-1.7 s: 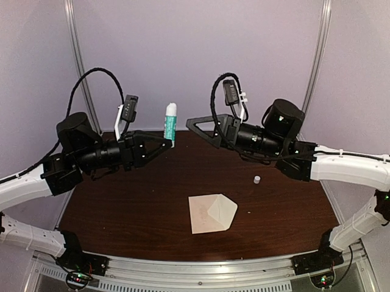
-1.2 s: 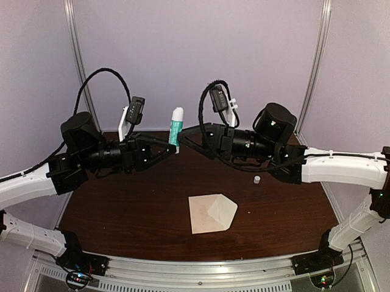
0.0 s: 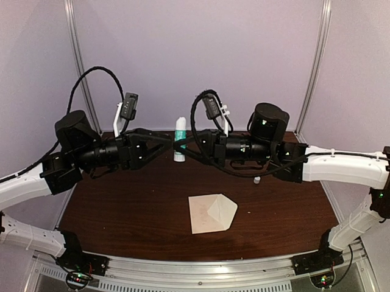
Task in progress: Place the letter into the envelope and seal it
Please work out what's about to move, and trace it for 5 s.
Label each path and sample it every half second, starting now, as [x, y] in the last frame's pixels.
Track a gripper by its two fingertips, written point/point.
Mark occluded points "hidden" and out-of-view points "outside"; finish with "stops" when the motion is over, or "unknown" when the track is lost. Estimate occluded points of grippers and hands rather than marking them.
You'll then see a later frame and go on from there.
teal and white glue stick: [180, 139] [180, 146] [179, 148] [177, 152] [177, 152] [177, 134] [178, 117] [181, 113] [186, 111] [215, 121] [225, 161]
robot's left gripper: [170, 138]/[171, 143] [180, 141]/[182, 146] [182, 138]/[182, 141] [184, 139]/[184, 141] [183, 138]/[184, 139] [175, 109]/[175, 110] [182, 104]/[183, 104] [182, 97]/[182, 98] [184, 99]/[184, 100] [174, 125]/[182, 127] [184, 166]/[190, 170]
robot's right gripper: [174, 147]/[174, 145] [174, 155]/[174, 153] [173, 156]/[174, 154] [171, 160]/[172, 158] [172, 158]/[173, 156] [186, 130]/[188, 130] [181, 118]/[178, 124] [182, 112]/[179, 116] [184, 112]/[183, 113] [218, 111]/[220, 113] [225, 168]/[229, 169]

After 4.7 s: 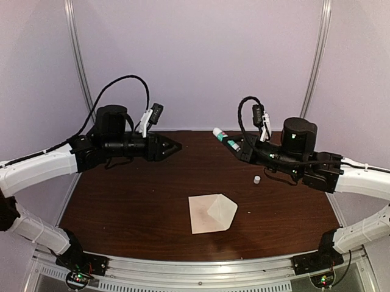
teal and white glue stick: [227, 139] [224, 181] [222, 198] [220, 207] [218, 216] [218, 215] [217, 215] [216, 211] [216, 206] [222, 204] [220, 213]
cream envelope: [211, 214] [211, 214] [211, 214] [211, 214] [211, 214] [211, 214] [211, 214] [211, 214] [211, 214] [207, 220] [206, 222]
robot's left gripper: [174, 145]/[182, 148] [188, 180]/[192, 184] [197, 199]/[200, 202] [200, 207]/[203, 210] [200, 207]/[200, 208] [200, 207]/[200, 207] [202, 207]/[202, 207] [202, 207]/[202, 207] [202, 207]/[202, 207] [196, 213]/[196, 213] [193, 210]/[193, 210]
robot's right gripper: [223, 141]/[227, 142] [220, 183]/[224, 184] [215, 203]/[220, 204] [214, 217]/[219, 217] [211, 218]/[215, 219] [209, 219]/[214, 219] [209, 216]/[214, 217] [207, 213]/[212, 213] [209, 209]/[214, 210] [215, 198]/[220, 200] [210, 217]/[214, 217]

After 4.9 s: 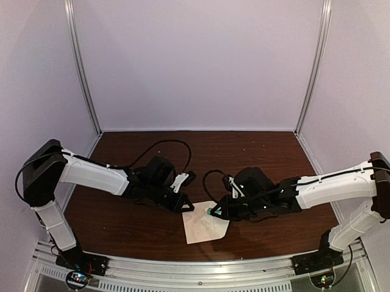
teal and white glue stick: [221, 212] [213, 221] [212, 223] [211, 224] [211, 223] [211, 221] [210, 217] [210, 216] [210, 218] [210, 222] [210, 225]
robot's right gripper: [212, 214]/[216, 215] [204, 223]/[208, 224] [204, 226]/[208, 226] [204, 227]/[209, 228] [203, 226]/[208, 226] [203, 224]/[208, 224] [202, 219]/[207, 219] [202, 218]/[207, 218] [204, 222]/[209, 222] [203, 225]/[208, 225] [204, 229]/[209, 228]

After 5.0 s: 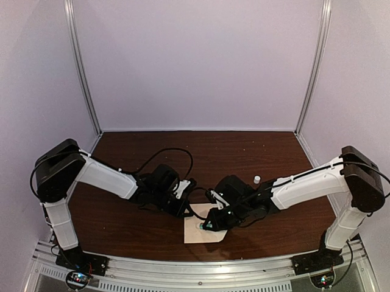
teal and white glue stick: [210, 225] [214, 224] [232, 186] [221, 131] [209, 123] [201, 129] [197, 132] [197, 134] [191, 137] stops
robot's left gripper: [192, 214]/[192, 214] [193, 210]/[193, 210] [172, 147]/[183, 146] [176, 135]/[182, 130] [191, 127]/[195, 122] [196, 124]/[199, 118] [196, 120]/[198, 116] [197, 121]/[198, 119] [190, 122]/[192, 120] [193, 129]/[194, 128] [193, 131]/[198, 126]
robot's right gripper: [204, 229]/[209, 229] [208, 228]/[213, 228] [226, 189]/[230, 190] [218, 135]/[220, 137] [206, 124]/[207, 125] [198, 131]/[200, 131] [194, 133]/[195, 134] [194, 133]/[197, 134] [206, 139]/[208, 139] [195, 157]/[195, 156] [194, 153]/[194, 153]

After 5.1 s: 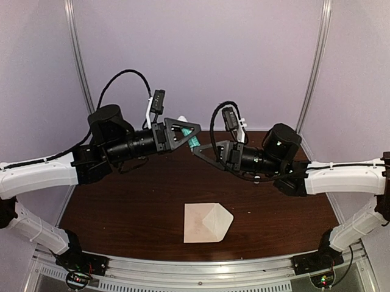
teal and white glue stick: [190, 134] [185, 136] [182, 140] [179, 144] [178, 177] [177, 209] [179, 216] [181, 219] [181, 219] [181, 216] [182, 216]
robot's left gripper: [195, 133]/[200, 128] [201, 136]/[204, 133] [201, 136]/[203, 134] [191, 146]/[194, 145] [185, 200]/[189, 200] [183, 217]/[187, 217] [185, 225]/[188, 225] [187, 225]/[191, 225] [187, 225]/[190, 225] stops
robot's right gripper: [193, 150]/[193, 151] [190, 149]/[190, 149] [190, 149]/[190, 149] [207, 156]/[214, 158] [236, 203]/[247, 206] [229, 210]/[240, 213] [223, 217]/[234, 220] [203, 219]/[213, 220] [200, 210]/[211, 211] [231, 204]/[239, 205] [221, 219]/[224, 219]

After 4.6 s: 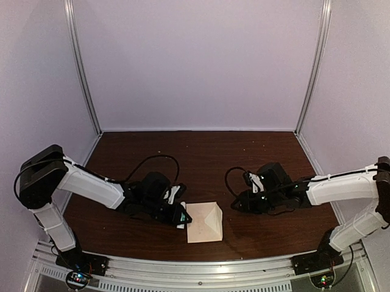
robot's left gripper: [187, 221]/[191, 221] [187, 222]/[191, 222] [189, 222]/[192, 222] [189, 222]/[193, 222] [189, 222]/[193, 222] [189, 222]/[193, 222] [192, 213]/[195, 212] stops
robot's right gripper: [231, 207]/[238, 208] [214, 219]/[217, 219] [207, 223]/[207, 223] [203, 223]/[203, 223] [203, 222]/[203, 222] [201, 221]/[201, 221] [202, 221]/[202, 221] [202, 210]/[203, 210] [211, 226]/[211, 226] [205, 224]/[205, 225] [203, 222]/[203, 222]

